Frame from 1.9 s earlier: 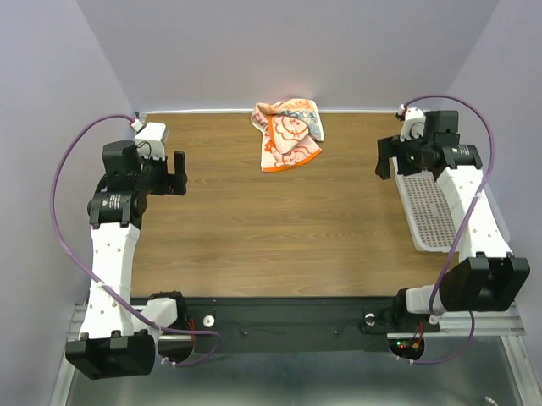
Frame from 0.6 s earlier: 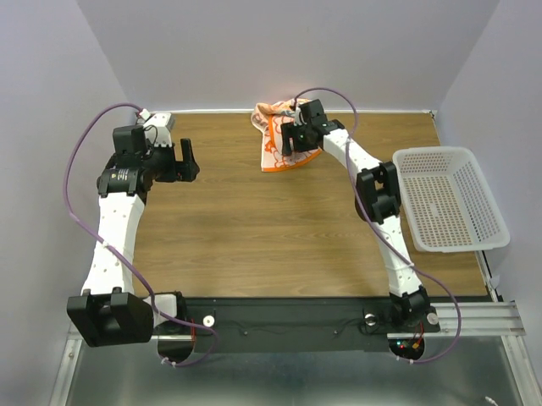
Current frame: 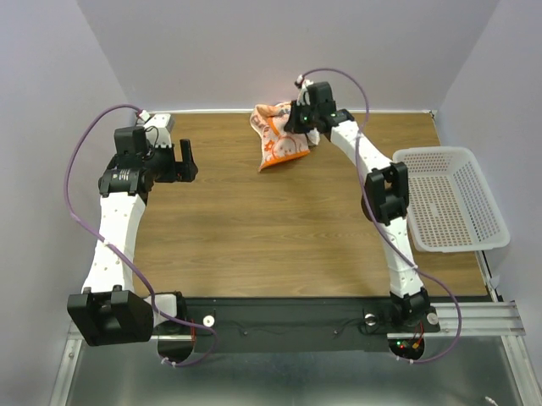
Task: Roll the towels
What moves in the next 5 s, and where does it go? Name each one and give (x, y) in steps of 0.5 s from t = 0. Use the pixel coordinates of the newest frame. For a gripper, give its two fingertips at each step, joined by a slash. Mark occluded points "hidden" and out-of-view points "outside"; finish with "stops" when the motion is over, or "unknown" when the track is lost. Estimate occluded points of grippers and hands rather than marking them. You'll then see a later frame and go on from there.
orange floral towel: (284, 140) (290, 48) (296, 140) (279, 208) (277, 216) (277, 216) (277, 216) (276, 215) (269, 210) (264, 190) (284, 168)
robot's left gripper: (169, 168)/(197, 169) (170, 166)/(198, 168) (174, 160)/(201, 165) (189, 169)/(213, 176) (223, 180)/(237, 194) (204, 175)/(220, 184) (201, 175)/(217, 184) (201, 178)/(217, 187) (194, 178)/(210, 184) (192, 177)/(209, 184) (219, 185)/(234, 201)
robot's right gripper: (285, 128)/(285, 128) (300, 28)/(300, 28) (294, 117)/(294, 117) (260, 202)/(269, 192) (304, 193)/(318, 187) (277, 205)/(284, 182) (270, 214)/(268, 192) (263, 204)/(261, 180) (256, 199)/(256, 196) (246, 122)/(246, 122) (331, 140)/(331, 140)

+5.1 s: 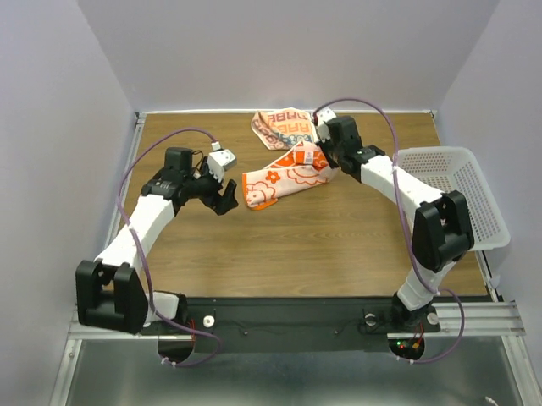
orange floral towel: (290, 176) (292, 180) (293, 180) (291, 181) (284, 173) (282, 195) (280, 217) (279, 228) stops
robot's left gripper: (222, 188)/(237, 203) (231, 169)/(241, 176) (240, 166)/(250, 172) (251, 173)/(251, 173) (232, 147)/(232, 147) (222, 191)/(222, 191) (216, 243)/(216, 243) (213, 235)/(215, 244) (208, 185)/(224, 200) (210, 180)/(227, 189) (210, 183)/(227, 191)
robot's right gripper: (335, 153)/(335, 153) (348, 158)/(348, 158) (350, 163)/(350, 163) (352, 169)/(352, 169) (356, 167)/(356, 167) (358, 191)/(358, 191) (355, 221)/(361, 217) (350, 202)/(360, 195) (310, 191)/(318, 184) (298, 199)/(305, 193) (297, 200)/(301, 196)

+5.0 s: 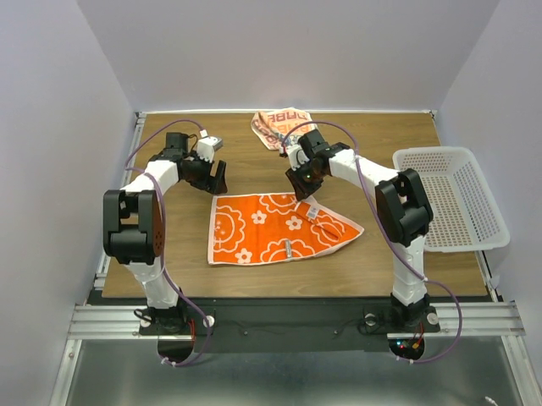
robot's left gripper: (210, 182)/(227, 190) (213, 185)/(226, 191) (213, 193)/(221, 196) (217, 195)/(217, 195) (217, 195)/(217, 195) (217, 195)/(217, 195) (208, 197)/(208, 197) (203, 194)/(213, 198) (205, 194)/(217, 199) (208, 194)/(220, 199) (220, 198)/(220, 198)
robot's right gripper: (297, 200)/(301, 196) (299, 200)/(299, 200) (300, 199)/(300, 199) (304, 190)/(307, 188) (300, 200)/(306, 195) (301, 202)/(301, 202) (303, 195)/(303, 195) (306, 192)/(313, 187) (295, 204)/(302, 199) (294, 205)/(297, 202) (297, 204)/(297, 204)

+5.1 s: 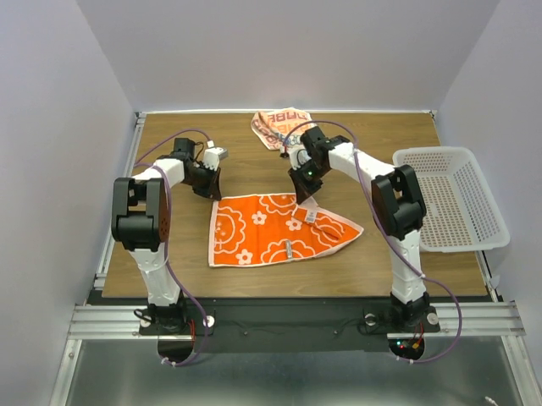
orange floral towel: (279, 228) (274, 224) (268, 218) (271, 212) (272, 210) (272, 210) (272, 210) (271, 209) (272, 207) (271, 207) (272, 215)
robot's left gripper: (220, 198)/(220, 198) (198, 194)/(198, 194) (198, 184)/(198, 184) (202, 178)/(202, 178) (192, 162)/(206, 173) (194, 172)/(204, 180) (195, 174)/(204, 181) (201, 179)/(202, 179) (202, 177)/(202, 177) (200, 173)/(200, 173) (198, 198)/(198, 198)
robot's right gripper: (298, 203)/(298, 203) (331, 175)/(331, 175) (335, 179)/(335, 179) (339, 167)/(339, 167) (330, 172)/(343, 165) (331, 174)/(339, 168) (333, 177)/(336, 175) (335, 176)/(335, 176) (333, 169)/(333, 169) (338, 173)/(338, 173) (343, 186)/(343, 186)

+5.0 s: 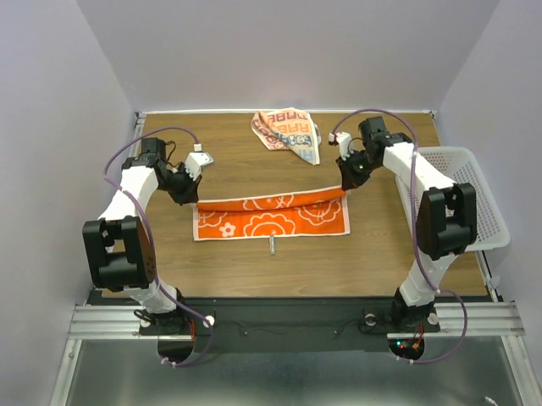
orange floral towel: (272, 216) (272, 219) (272, 220) (272, 220) (271, 221) (269, 221) (260, 222) (260, 228) (260, 228) (263, 213) (261, 196)
robot's left gripper: (198, 200)/(198, 200) (197, 213)/(197, 213) (197, 218)/(197, 218) (196, 221)/(199, 225) (199, 213)/(204, 220) (208, 214)/(211, 215) (222, 145)/(230, 147) (209, 163)/(218, 164) (208, 196)/(214, 195) (228, 170)/(232, 170) (232, 153)/(249, 154)
robot's right gripper: (343, 188)/(343, 188) (346, 199)/(346, 199) (346, 216)/(346, 216) (343, 226)/(349, 219) (338, 199)/(341, 195) (337, 222)/(339, 220) (304, 258)/(307, 255) (297, 230)/(300, 225) (307, 245)/(309, 242) (300, 254)/(304, 250) (286, 249)/(292, 245)

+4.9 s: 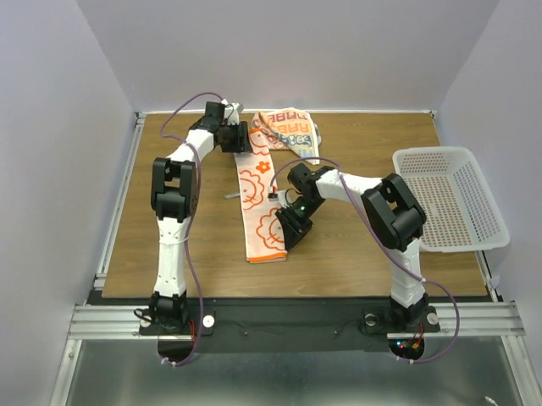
orange floral towel: (261, 196) (261, 196) (261, 196) (261, 196) (261, 196) (261, 196) (261, 196) (261, 200) (263, 210) (262, 204) (262, 198)
robot's left gripper: (240, 150)/(252, 150) (181, 110)/(211, 119) (180, 135)/(209, 146) (190, 177)/(208, 198) (239, 235)/(242, 259) (262, 247)/(262, 262) (266, 252)/(266, 263) (266, 264)/(266, 264) (270, 261)/(270, 261) (266, 223)/(266, 223) (263, 216)/(263, 216)
robot's right gripper: (286, 250)/(290, 247) (283, 230)/(286, 226) (288, 266)/(290, 264) (280, 259)/(282, 255) (303, 211)/(311, 207) (299, 207)/(308, 203) (301, 208)/(309, 204) (302, 207)/(311, 203) (299, 207)/(314, 201) stops

